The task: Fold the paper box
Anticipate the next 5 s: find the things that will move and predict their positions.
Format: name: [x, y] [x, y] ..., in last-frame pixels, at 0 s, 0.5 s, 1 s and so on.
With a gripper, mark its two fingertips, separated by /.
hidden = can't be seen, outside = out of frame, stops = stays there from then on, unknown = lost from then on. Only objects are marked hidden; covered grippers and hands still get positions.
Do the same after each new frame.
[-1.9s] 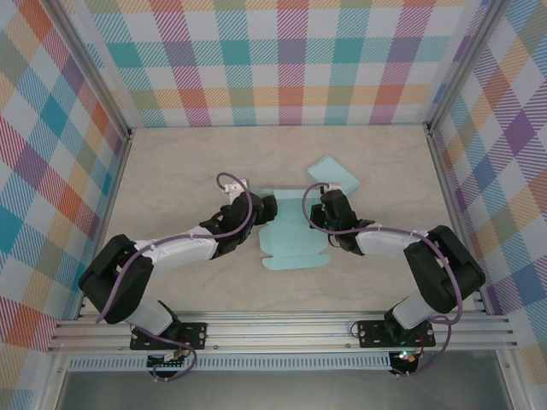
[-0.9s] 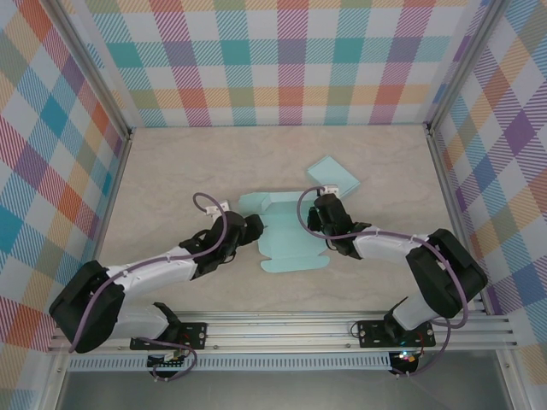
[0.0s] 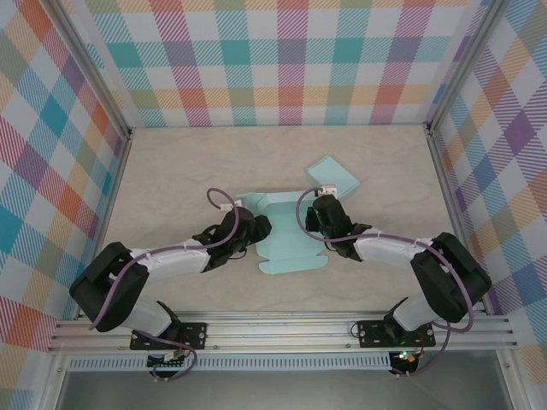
robot's left gripper: [253, 228]/[266, 222] [261, 217]/[268, 215] [269, 219]/[273, 218] [253, 224]/[262, 222] [233, 238]/[238, 236] [241, 234]/[243, 234] [255, 225]/[255, 225] [256, 227]/[256, 227] [224, 225]/[228, 224] [208, 212]/[210, 211] [229, 209]/[229, 209]
robot's right gripper: [312, 209]/[314, 209] [310, 215]/[311, 215] [308, 216]/[309, 216] [308, 215]/[309, 215] [308, 215]/[309, 215] [307, 216]/[309, 216] [306, 217]/[308, 217] stops

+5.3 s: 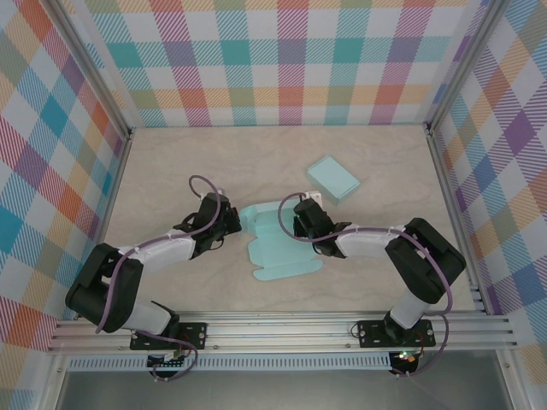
light blue paper box with flaps: [280, 237] [281, 238] [285, 239] [284, 239] [282, 239] [280, 238] [274, 236] [265, 234] [252, 234] [248, 235] [247, 236]
robot's left gripper: [235, 217]/[235, 217] [242, 219]/[243, 219] [254, 221]/[256, 221] [249, 224]/[255, 225] [246, 227]/[253, 228] [245, 226]/[257, 228] [245, 219]/[255, 221] [240, 212]/[242, 212] [226, 211]/[228, 211] [218, 211]/[221, 210] [227, 216]/[230, 215]
robot's right gripper: [302, 217]/[304, 217] [302, 217]/[303, 217] [301, 217]/[303, 217] [302, 217]/[303, 217] [301, 217]/[302, 217] [300, 217]/[301, 217] [298, 218]/[300, 218] [290, 218]/[291, 218] [278, 220]/[280, 220] [271, 223]/[273, 223] [278, 227]/[280, 227]

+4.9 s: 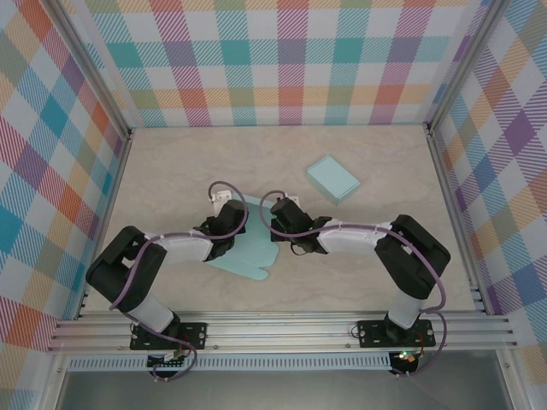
light blue paper box with flaps: [247, 236] [247, 239] [248, 243] [250, 244] [251, 245] [250, 244] [250, 243] [256, 244] [273, 244] [284, 241] [290, 238]
robot's left gripper: [225, 213]/[229, 212] [227, 220]/[233, 220] [220, 222]/[230, 222] [212, 223]/[231, 223] [215, 224]/[231, 224] [225, 224]/[232, 224] [225, 221]/[227, 221] [221, 221]/[241, 219] [216, 225]/[243, 221] [211, 223]/[238, 219] [195, 219]/[223, 213]
robot's right gripper: [276, 226]/[278, 226] [282, 230]/[283, 230] [281, 231]/[283, 231] [282, 230]/[284, 230] [283, 231]/[284, 231] [282, 230]/[283, 230] [278, 227]/[280, 227] [286, 228]/[287, 228] [300, 237]/[302, 237] [304, 235]/[305, 235] [314, 233]/[316, 232]

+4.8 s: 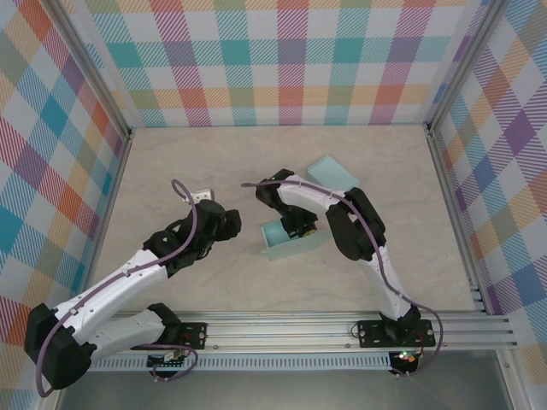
light blue paper box with flaps: [291, 237] [289, 239] [288, 240] [288, 240] [287, 239] [284, 231] [286, 223] [291, 217] stops
robot's left gripper: [203, 220]/[231, 215] [192, 219]/[220, 213] [197, 213]/[221, 209] [220, 210]/[235, 209] [237, 217]/[245, 216] [246, 230]/[250, 230] [268, 246]/[272, 246] [258, 223]/[277, 225] [238, 186]/[258, 197] [259, 187]/[268, 199] [263, 189]/[269, 197]
robot's right gripper: [311, 233]/[313, 232] [308, 236]/[320, 228] [288, 206]/[318, 195] [336, 222]/[372, 221] [320, 266]/[334, 270] [303, 246]/[314, 251] [300, 210]/[310, 214] [334, 195]/[347, 200] [349, 207]/[365, 211] [328, 220]/[343, 221] [317, 213]/[329, 212]

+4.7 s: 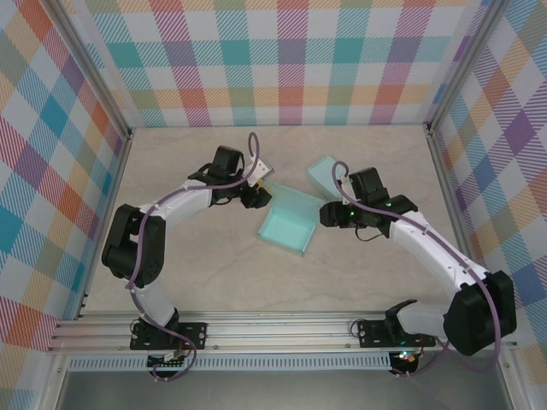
light blue paper box with flaps: [291, 217] [289, 215] [288, 213] [286, 205] [284, 197] [283, 199] [282, 202] [281, 206] [279, 209] stops
robot's left gripper: [261, 186]/[269, 196] [263, 192]/[267, 198] [266, 194]/[266, 194] [263, 190]/[263, 190] [257, 191]/[257, 191] [257, 196]/[258, 196] [258, 199]/[258, 199] [257, 211]/[257, 211] [245, 221]/[257, 219] [234, 232]/[255, 229] [213, 241]/[238, 237]
robot's right gripper: [322, 217]/[337, 216] [315, 214]/[324, 212] [316, 212]/[318, 211] [316, 194]/[317, 194] [305, 177]/[306, 176] [302, 184]/[303, 184] [300, 186]/[301, 186] [301, 204]/[303, 204] [302, 214]/[304, 213] [302, 217]/[307, 217] [295, 224]/[311, 221]

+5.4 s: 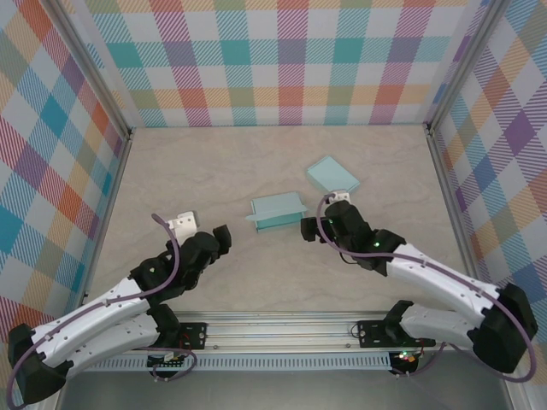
robot's left gripper: [188, 236]/[220, 228] [189, 214]/[224, 208] [215, 189]/[248, 185] [231, 195]/[262, 193] [233, 202]/[262, 200] [232, 212]/[260, 209] [229, 216]/[258, 211] [228, 211]/[253, 203] [234, 218]/[256, 212] [236, 221]/[251, 215] [239, 218]/[249, 215]
robot's right gripper: [307, 221]/[338, 217] [328, 213]/[361, 215] [308, 192]/[341, 191] [292, 193]/[322, 189] [290, 200]/[319, 196] [293, 210]/[321, 208] [292, 212]/[321, 211] [300, 205]/[328, 209] [296, 209]/[320, 217] [291, 212]/[312, 222] [289, 210]/[310, 221]

